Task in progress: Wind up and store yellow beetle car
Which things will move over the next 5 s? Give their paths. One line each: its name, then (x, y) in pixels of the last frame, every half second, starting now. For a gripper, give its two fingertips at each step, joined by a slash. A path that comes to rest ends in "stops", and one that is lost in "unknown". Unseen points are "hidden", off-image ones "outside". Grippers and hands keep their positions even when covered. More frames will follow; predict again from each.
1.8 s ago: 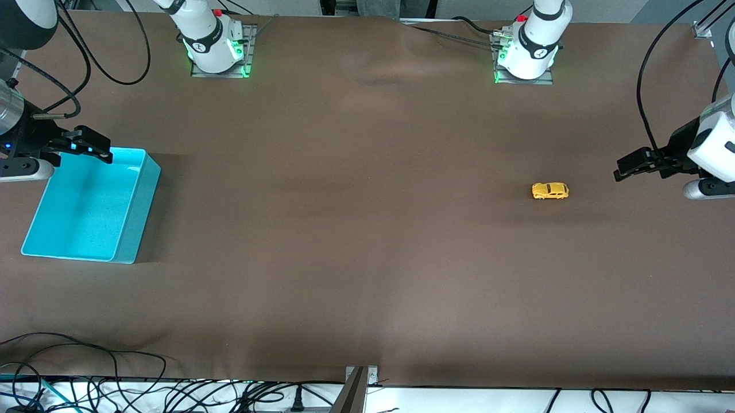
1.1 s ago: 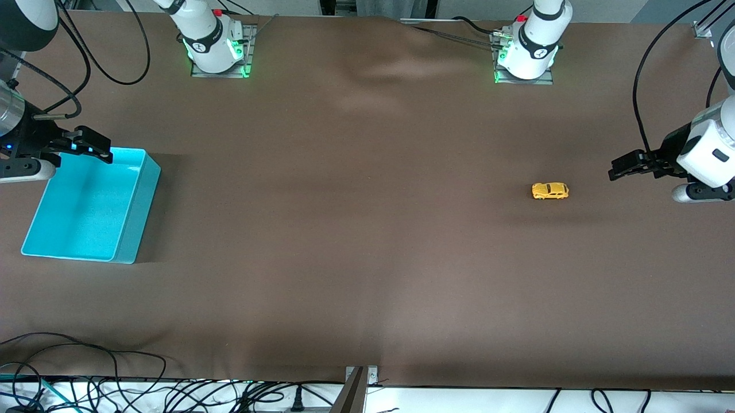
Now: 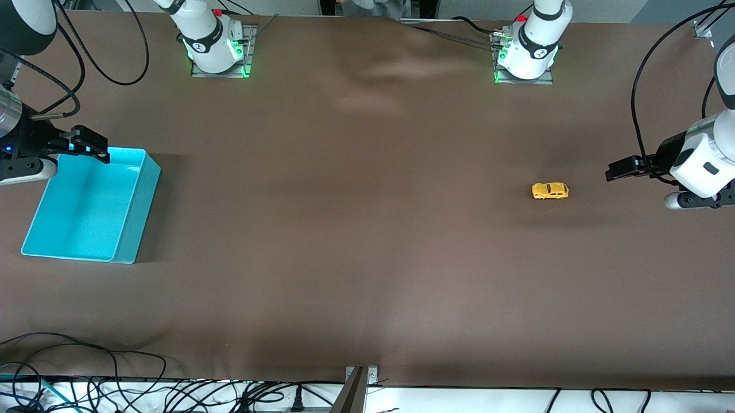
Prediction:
robot's left gripper: (609, 176)/(648, 173) (605, 175)/(644, 173) (606, 174)/(645, 171) (607, 172)/(645, 169) (605, 172)/(643, 168) (604, 172)/(642, 167) (605, 173)/(642, 165) (597, 201)/(616, 171) (586, 219)/(586, 186) (561, 211)/(557, 183) (555, 208)/(550, 181)

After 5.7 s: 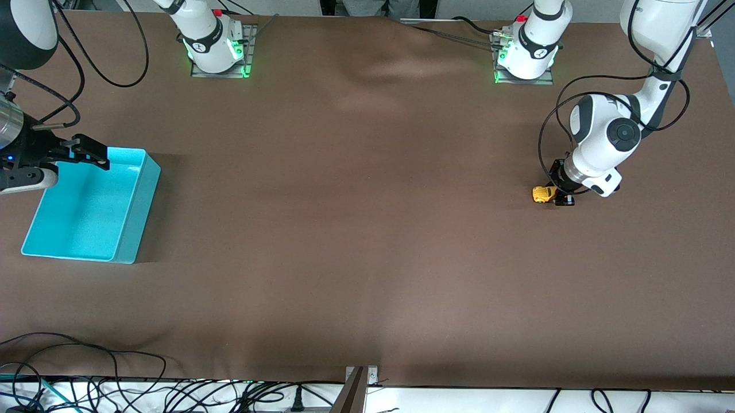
yellow beetle toy car: (550, 194) (523, 194) (509, 195) (517, 196) (535, 199) (551, 202) (565, 205) (572, 206) (579, 208) (575, 207) (535, 204)
robot's left gripper: (550, 201)/(547, 189) (523, 202)/(522, 189) (507, 202)/(505, 189) (516, 203)/(515, 190) (534, 206)/(533, 193) (553, 209)/(552, 196) (565, 212)/(564, 199) (571, 213)/(570, 200) (579, 215)/(577, 202) (579, 215)/(577, 202) (576, 224)/(574, 204)

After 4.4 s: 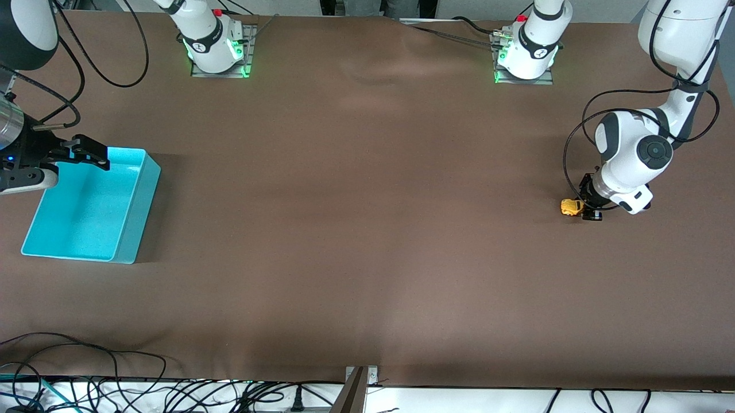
yellow beetle toy car: (579, 208) (551, 205) (433, 194) (259, 181) (230, 181) (201, 181) (180, 181) stops
robot's left gripper: (579, 215)/(577, 202) (576, 224)/(574, 203) (577, 226)/(575, 206) (598, 235)/(596, 210) (615, 243)/(612, 214) (622, 238)/(631, 208) (627, 210)/(656, 185) (641, 190)/(681, 175) (639, 179)/(683, 169) (621, 160)/(664, 153) (620, 158)/(663, 151)
robot's right gripper: (59, 172)/(106, 166) (60, 172)/(106, 166) (63, 176)/(110, 169) (82, 181)/(126, 172) (93, 186)/(135, 173) (94, 184)/(136, 170) (117, 179)/(154, 163) (148, 179)/(172, 153) (155, 193)/(170, 164) (170, 197)/(181, 169) (169, 200)/(179, 173)

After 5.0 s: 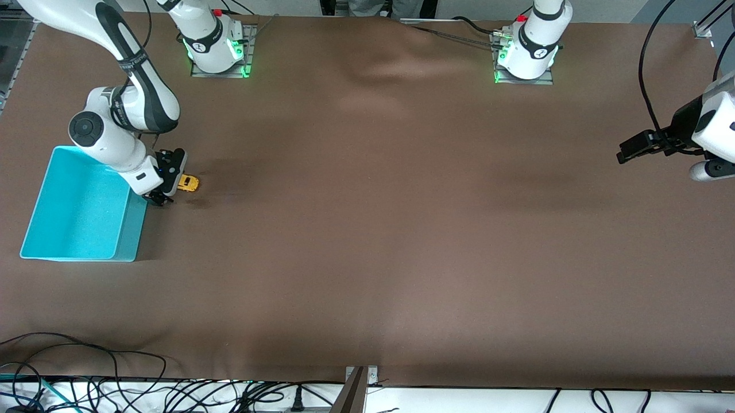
yellow beetle toy car: (180, 181) (180, 181) (179, 182) (175, 175) (160, 159) (114, 152) (86, 162) (87, 173) (92, 177) (95, 179) (96, 181)
robot's left gripper: (620, 158)/(663, 151) (620, 160)/(662, 152) (619, 161)/(661, 154) (617, 161)/(659, 155) (605, 160)/(648, 156) (603, 160)/(646, 156) (602, 159)/(645, 156) (602, 160)/(646, 156) (600, 161)/(643, 158) (576, 157)/(619, 157) (607, 160)/(650, 157)
robot's right gripper: (170, 200)/(179, 173) (174, 196)/(183, 169) (178, 189)/(182, 176) (174, 184)/(177, 170) (155, 166)/(157, 151) (111, 160)/(110, 145) (87, 172)/(82, 158) (89, 185)/(83, 173) (97, 186)/(91, 175) (98, 185)/(89, 167) (87, 191)/(76, 166)

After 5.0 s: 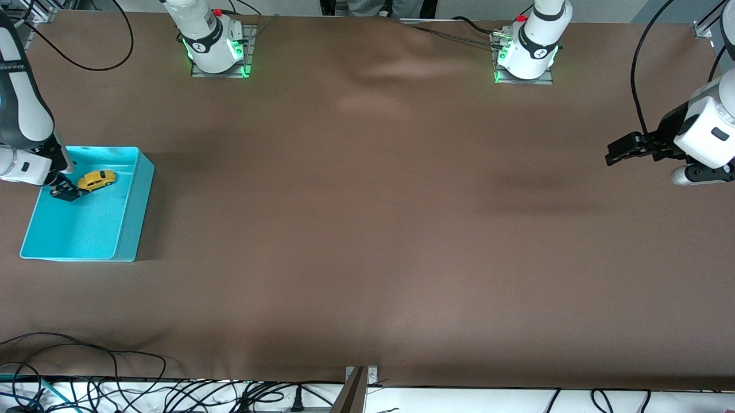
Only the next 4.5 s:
robot's left gripper: (609, 160)/(652, 156) (606, 161)/(649, 157) (594, 164)/(638, 163) (596, 172)/(639, 170) (592, 173)/(635, 171) (639, 177)/(683, 171) (625, 177)/(668, 173) (626, 177)/(669, 172) (632, 176)/(676, 173) (642, 173)/(688, 170)
robot's right gripper: (86, 192)/(75, 166) (81, 194)/(76, 162) (83, 181)/(103, 146) (104, 171)/(144, 149) (115, 164)/(159, 158) (83, 140)/(128, 139) (72, 139)/(117, 139) (74, 137)/(119, 137) (71, 135)/(116, 136) (66, 135)/(112, 135)

